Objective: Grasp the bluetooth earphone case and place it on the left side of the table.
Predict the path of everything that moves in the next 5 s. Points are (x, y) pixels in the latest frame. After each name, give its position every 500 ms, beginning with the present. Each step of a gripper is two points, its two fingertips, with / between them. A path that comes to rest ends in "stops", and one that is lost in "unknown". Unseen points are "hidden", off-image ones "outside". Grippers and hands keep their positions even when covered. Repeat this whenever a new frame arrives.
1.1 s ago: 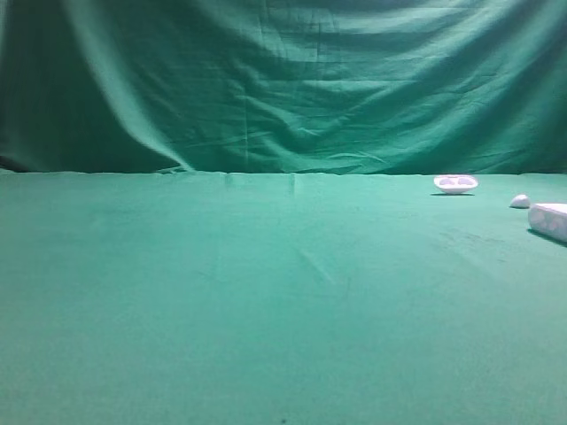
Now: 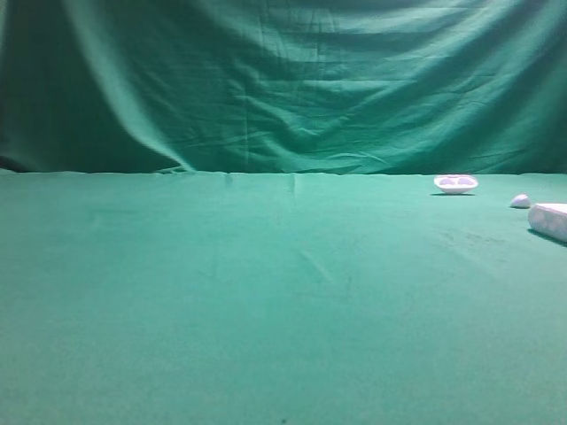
white earphone case: (555, 221) (555, 221) (555, 221) (555, 221) (555, 221) (555, 222) (558, 222) (491, 130) (237, 151) (43, 181) (29, 206)
black robot gripper: outside outside outside outside outside (531, 223)/(565, 218) (540, 236)/(565, 228) (458, 138)/(517, 125) (203, 162)/(267, 156) (10, 192)/(78, 191) (0, 153)/(83, 154)

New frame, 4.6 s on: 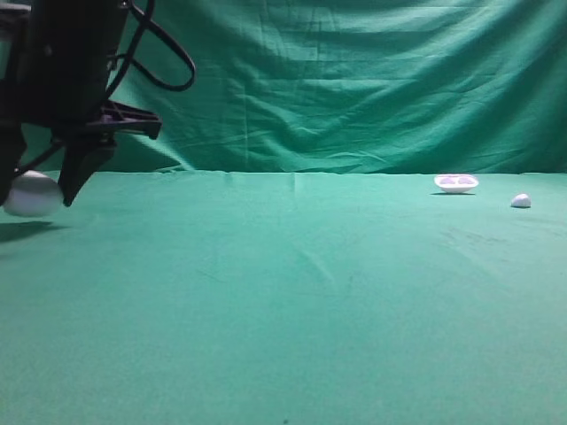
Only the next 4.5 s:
white earphone case: (33, 195) (27, 211) (26, 215) stops
black robot gripper: (0, 204)/(67, 205) (0, 133)/(89, 135) outside outside outside outside outside outside outside outside

